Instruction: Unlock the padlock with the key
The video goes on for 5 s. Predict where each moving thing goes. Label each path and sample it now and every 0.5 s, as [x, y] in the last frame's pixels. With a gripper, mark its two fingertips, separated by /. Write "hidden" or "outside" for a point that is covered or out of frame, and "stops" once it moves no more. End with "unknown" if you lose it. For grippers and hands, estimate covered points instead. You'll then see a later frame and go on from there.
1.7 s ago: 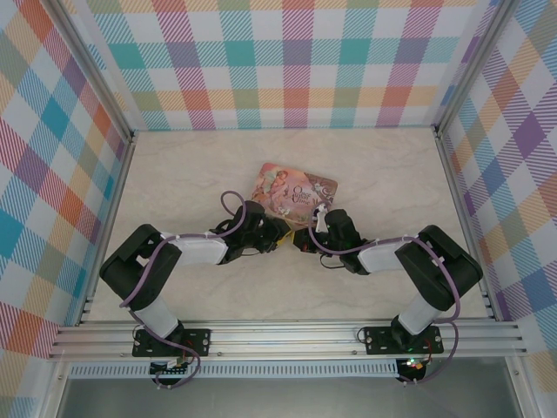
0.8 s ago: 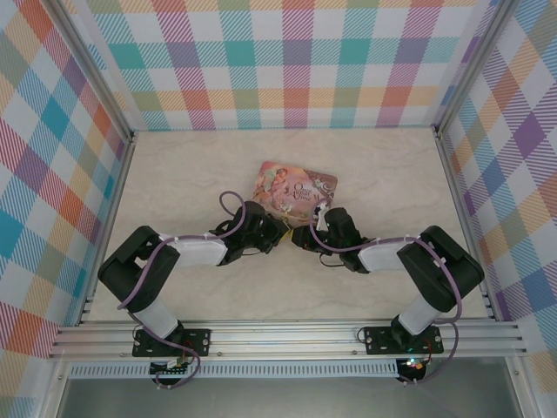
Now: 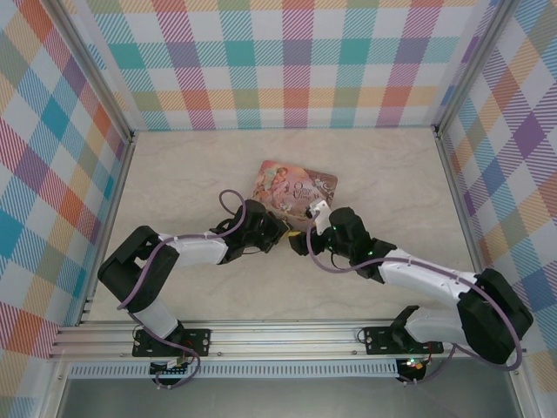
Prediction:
robot's left gripper: [287, 229]/[287, 229] [287, 229]/[287, 229] [286, 229]/[286, 229] [286, 229]/[286, 229] [286, 229]/[286, 229] [286, 229]/[286, 229] [286, 229]/[286, 229] [285, 230]/[285, 229] [267, 227]/[279, 215] [223, 187]/[246, 172] [235, 177]/[259, 169]
robot's right gripper: [291, 234]/[310, 220] [286, 254]/[295, 236] [289, 241]/[298, 229] [292, 238]/[298, 230] [289, 234]/[293, 229] [290, 234]/[294, 229] [292, 232]/[292, 231] [290, 233]/[291, 233] stops

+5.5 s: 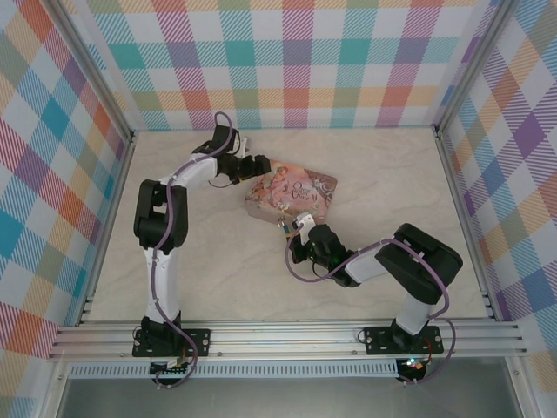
pink illustrated tin box: [292, 197] [284, 198] [280, 199] [276, 201] stops
robot's left gripper: [251, 177]/[269, 171] [240, 184]/[257, 179] [225, 205]/[243, 198] [218, 208]/[240, 198] [210, 199]/[234, 189] [207, 192]/[232, 183] [214, 199]/[240, 189] [223, 189]/[250, 184] [236, 182]/[261, 180] [236, 188]/[261, 188] [236, 188]/[261, 188]
robot's right gripper: [289, 236]/[289, 235] [290, 238]/[291, 238] [297, 239]/[297, 238] [298, 237]/[298, 237] [297, 237]/[301, 236] [301, 233]/[308, 231] [293, 226]/[297, 226] [295, 222]/[303, 223] [294, 220]/[304, 221] [293, 221]/[302, 222] [287, 223]/[295, 224]

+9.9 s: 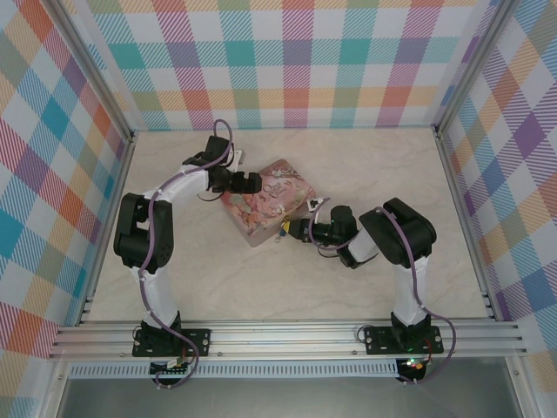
small blue padlock: [284, 229] [284, 230] [286, 229] [290, 224] [294, 218] [295, 214] [303, 205] [315, 223] [316, 240] [313, 256] [313, 256]
small silver key: [278, 239] [279, 240] [282, 239] [287, 234] [292, 228] [292, 224] [299, 213] [315, 234] [316, 250] [313, 266] [313, 266]
robot's left gripper: [232, 187]/[257, 187] [231, 187]/[257, 187] [227, 190]/[254, 190] [227, 190]/[253, 190] [226, 188]/[253, 189] [225, 188]/[252, 189] [226, 187]/[253, 188] [222, 162]/[250, 163] [199, 178]/[230, 176] [187, 184]/[220, 182] [162, 185]/[197, 181]
robot's right gripper: [284, 225]/[286, 225] [286, 225]/[286, 225] [290, 223]/[290, 223] [292, 221]/[292, 221] [296, 212]/[296, 212] [297, 208]/[297, 209] [307, 199]/[307, 199] [318, 216]/[318, 216] [314, 252]/[315, 252] [311, 250]/[316, 252] [321, 216]/[340, 218]

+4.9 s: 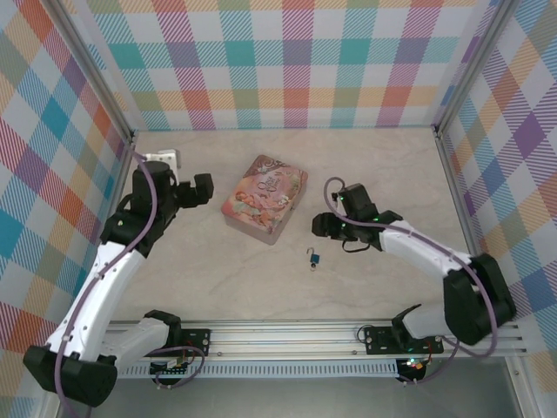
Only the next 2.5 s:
robot's left gripper: [169, 182]/[204, 178] [146, 209]/[181, 200] [157, 215]/[189, 208] [166, 216]/[197, 211] [177, 209]/[208, 208] [173, 205]/[203, 202]
robot's right gripper: [315, 227]/[330, 229] [362, 211]/[392, 217] [376, 218]/[406, 223] [366, 207]/[395, 206] [368, 197]/[396, 196] [367, 198]/[396, 197]

